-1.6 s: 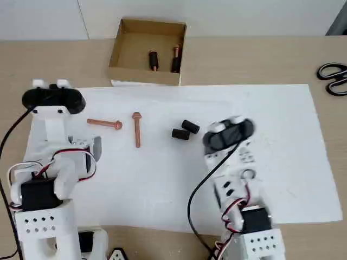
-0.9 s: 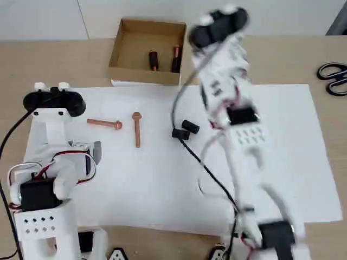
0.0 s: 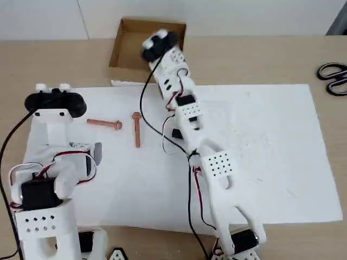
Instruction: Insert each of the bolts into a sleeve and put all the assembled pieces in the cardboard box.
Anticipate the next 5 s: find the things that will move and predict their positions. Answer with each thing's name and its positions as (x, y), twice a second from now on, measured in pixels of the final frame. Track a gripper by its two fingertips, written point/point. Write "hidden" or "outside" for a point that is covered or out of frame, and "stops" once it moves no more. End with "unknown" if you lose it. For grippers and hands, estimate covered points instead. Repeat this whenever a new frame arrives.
left gripper: (72, 143)/(100, 143) (72, 143)/(100, 143) (72, 143)/(100, 143) (72, 143)/(100, 143) (73, 148)/(101, 148) (74, 152)/(102, 152) (74, 153)/(102, 153) stops
right gripper: (158, 56)/(167, 52) (156, 52)/(171, 37) (155, 42)/(177, 18) (170, 13)/(199, 2) (194, 10)/(228, 0) (223, 36)/(255, 22) (232, 76)/(257, 67) (228, 119)/(248, 115) (227, 135)/(247, 132) (219, 135)/(239, 131) (206, 137)/(225, 131)

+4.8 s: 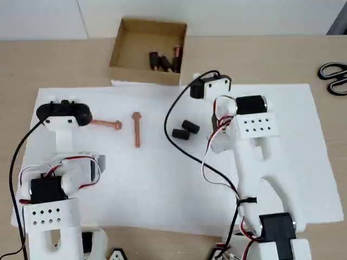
black sleeve: (190, 127) hidden hidden hidden hidden (201, 127) (206, 121) (208, 123) (209, 126) stops
black sleeve: (181, 134) (181, 134) (181, 134) (178, 142) (175, 155) (171, 168) stops
left gripper: (75, 155)/(104, 155) (76, 156)/(104, 156) (76, 156)/(104, 156) (76, 156)/(104, 156) (76, 156)/(104, 156) (76, 156)/(104, 156) (76, 156)/(104, 156) (86, 142)/(111, 143) (99, 123)/(119, 127) (110, 121)/(130, 125) (122, 119)/(141, 122)
right gripper: (210, 138)/(229, 133) (200, 135)/(218, 129) (190, 132)/(207, 125) (187, 130)/(204, 124) (191, 129)/(205, 124) (194, 128)/(206, 124) (198, 123)/(211, 118) (200, 124)/(212, 120) (201, 127)/(214, 123) stops

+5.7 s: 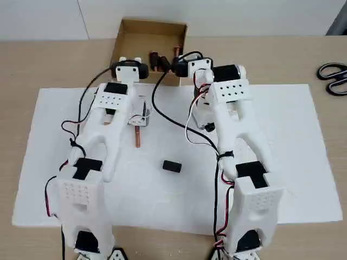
black sleeve: (209, 126) (209, 126) (210, 117) hidden hidden (205, 120) (199, 126) (189, 133) stops
copper bolt: (137, 129) (139, 129) (136, 105) (130, 78) (136, 88) (143, 103) (146, 104) (154, 101) (164, 92) (170, 89) (171, 96)
left gripper: (129, 120)/(147, 121) (136, 121)/(143, 121) (133, 95)/(140, 96) (127, 67)/(134, 68) (133, 78)/(140, 79) (140, 96)/(148, 97) (142, 97)/(151, 98) (150, 94)/(158, 94) (160, 85)/(169, 86) (166, 83)/(175, 84) (166, 93)/(176, 93)
right gripper: (201, 127)/(214, 123) (201, 127)/(214, 123) (202, 118)/(215, 113) (208, 109)/(221, 104) (205, 111)/(218, 106) (199, 124)/(212, 119) (193, 131)/(205, 126) (182, 137)/(195, 131) stops

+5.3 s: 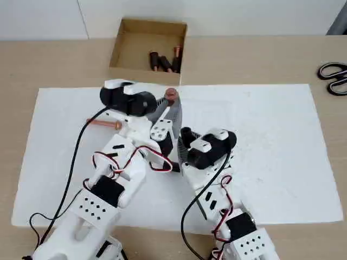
black sleeve: (188, 135) (186, 137) (184, 138) stops
copper bolt: (171, 101) (174, 103) (177, 106) (173, 104) (172, 104) (171, 105) (172, 105) (172, 106) (175, 113) (176, 121) (177, 128)
left gripper: (166, 98)/(176, 99) (169, 101)/(179, 102) (172, 103)/(182, 104) (168, 101)/(178, 102) (167, 102)/(178, 103) (167, 102)/(177, 103) (167, 102)/(177, 103) (168, 104)/(178, 105) (170, 110)/(180, 112) (171, 119)/(181, 120) (170, 125)/(184, 128)
right gripper: (181, 138)/(194, 133) (179, 139)/(192, 134) (177, 140)/(190, 135) stops

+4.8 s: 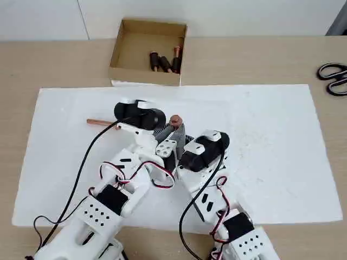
black sleeve: (181, 139) (182, 138) (183, 138) (183, 138) (205, 137) (208, 109) (209, 87) hidden hidden hidden hidden
copper bolt: (176, 126) (180, 132) (182, 135) (182, 135) (205, 134) (207, 105) (209, 82) hidden hidden hidden hidden
left gripper: (171, 124)/(181, 125) (168, 127)/(189, 131) (165, 132)/(196, 136) (105, 105)/(142, 106) (48, 149)/(81, 145) (49, 154)/(83, 150) (51, 157)/(85, 154) (58, 156)/(92, 154) (65, 154)/(100, 154) stops
right gripper: (174, 141)/(187, 136) (175, 141)/(189, 135) (176, 140)/(190, 135) (176, 140)/(190, 135) (198, 139)/(212, 135) (200, 112)/(214, 107) (198, 85)/(212, 81) (180, 63)/(192, 58) (163, 40)/(173, 36) (159, 43)/(170, 38) (157, 40)/(177, 25)

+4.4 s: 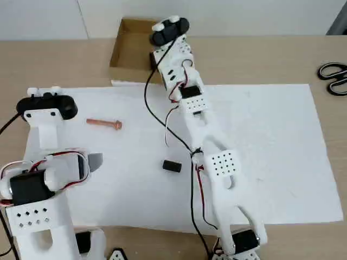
left gripper: (66, 154)/(101, 154) (66, 154)/(101, 154) (66, 154)/(101, 154) (66, 154)/(101, 154) (66, 154)/(101, 154) (66, 154)/(101, 154) (66, 154)/(101, 154) (66, 154)/(101, 154) (63, 154)/(98, 154) (44, 160)/(77, 154) (44, 160)/(77, 154)
right gripper: (159, 44)/(169, 41) (157, 40)/(175, 28) (158, 35)/(184, 17) (168, 46)/(192, 32) (180, 46)/(207, 32) (193, 73)/(222, 61) (198, 122)/(222, 112) (175, 160)/(193, 147) (165, 167)/(180, 153) (161, 168)/(176, 155) (163, 167)/(175, 157)

